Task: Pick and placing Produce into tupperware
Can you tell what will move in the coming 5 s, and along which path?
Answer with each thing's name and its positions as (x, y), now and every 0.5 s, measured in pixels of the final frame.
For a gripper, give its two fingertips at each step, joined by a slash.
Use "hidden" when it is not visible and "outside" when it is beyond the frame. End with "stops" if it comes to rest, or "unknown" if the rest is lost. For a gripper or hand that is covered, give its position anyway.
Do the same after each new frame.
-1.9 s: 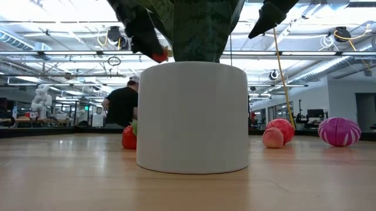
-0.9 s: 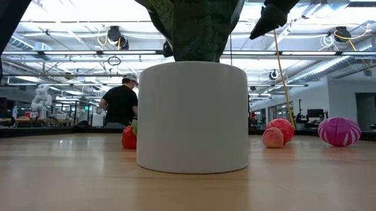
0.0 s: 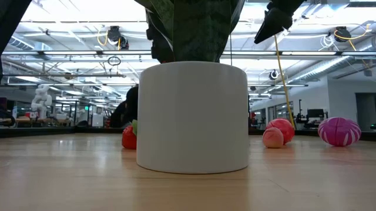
robot's left gripper: (169, 71)/(169, 64) (161, 80)/(159, 75) (155, 78)/(153, 74) (156, 91)/(153, 89) (166, 88)/(162, 85) (169, 93)/(164, 90) (172, 104)/(167, 101) (177, 106)/(171, 103) (180, 109)/(174, 106) (181, 109)/(175, 106) (179, 112)/(173, 110)

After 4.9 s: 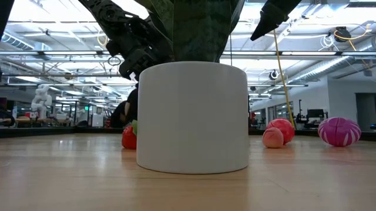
robot's left gripper: (181, 109)/(174, 106) (168, 90)/(164, 89) (127, 99)/(124, 94) (113, 114)/(104, 107) (119, 119)/(102, 114) (125, 120)/(107, 116) (131, 131)/(111, 128) (138, 139)/(118, 135) (142, 139)/(123, 136) (146, 144)/(127, 141) (144, 144)/(130, 142)
robot's right gripper: (252, 39)/(254, 37) (252, 39)/(254, 37) (252, 40)/(254, 37) (252, 39)/(254, 37) (251, 39)/(254, 37) (248, 35)/(251, 33) (246, 34)/(250, 32) stops

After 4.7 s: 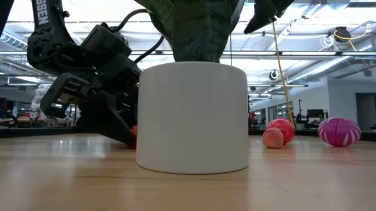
red toy strawberry: (136, 137) (133, 129) (129, 121) (131, 104) (147, 75) (159, 62) (164, 59) (163, 59) (162, 59) hidden hidden
robot's left gripper: (145, 144)/(130, 142) (144, 142)/(130, 139) (141, 141)/(128, 138) (134, 113)/(125, 111) (153, 79)/(149, 79) (168, 63)/(167, 64) (169, 62)/(168, 63) (169, 62)/(168, 62) (170, 65)/(166, 64) (171, 70)/(166, 67) (178, 88)/(173, 85)

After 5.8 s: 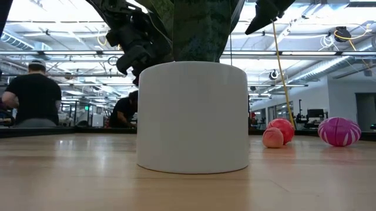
robot's left gripper: (174, 107)/(169, 105) (176, 111)/(171, 108) (180, 110)/(174, 107) (181, 112)/(176, 110) (181, 115)/(177, 113) (181, 115)/(177, 113) (183, 108)/(178, 107) (164, 70)/(161, 70) (139, 51)/(140, 47) (138, 52)/(140, 47) (135, 54)/(137, 49)
robot's right gripper: (246, 34)/(250, 32) (246, 34)/(250, 32) (246, 34)/(250, 32) (246, 34)/(250, 32) (246, 34)/(250, 32) (246, 34)/(250, 32) (246, 34)/(250, 32) (246, 34)/(250, 32) (249, 52)/(250, 51) (245, 97)/(243, 96) (237, 110)/(234, 110)

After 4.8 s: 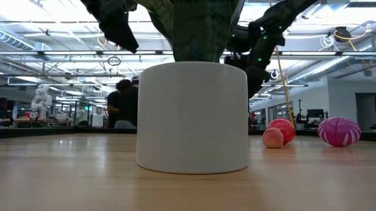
robot's left gripper: (136, 53)/(138, 49) (135, 54)/(137, 49) (135, 54)/(136, 50) (135, 54)/(136, 50) (134, 54)/(136, 50) (130, 57)/(131, 54) stops
robot's right gripper: (238, 107)/(235, 106) (235, 109)/(232, 108) (237, 105)/(236, 104) (237, 106)/(233, 103) (231, 109)/(226, 109) (236, 113)/(230, 116) (231, 114)/(224, 116) (231, 122)/(225, 123) stops

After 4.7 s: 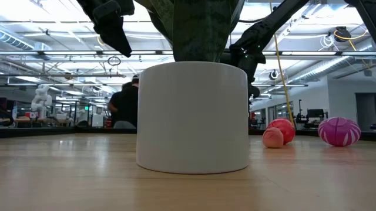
robot's right gripper: (229, 123)/(225, 123) (229, 123)/(225, 123) (232, 124)/(227, 124) (229, 123)/(224, 123) (231, 127)/(226, 127) (229, 128)/(224, 127) (230, 137)/(225, 136) (229, 137)/(225, 136) (228, 136)/(226, 136) (227, 108)/(225, 108) (230, 95)/(226, 97)

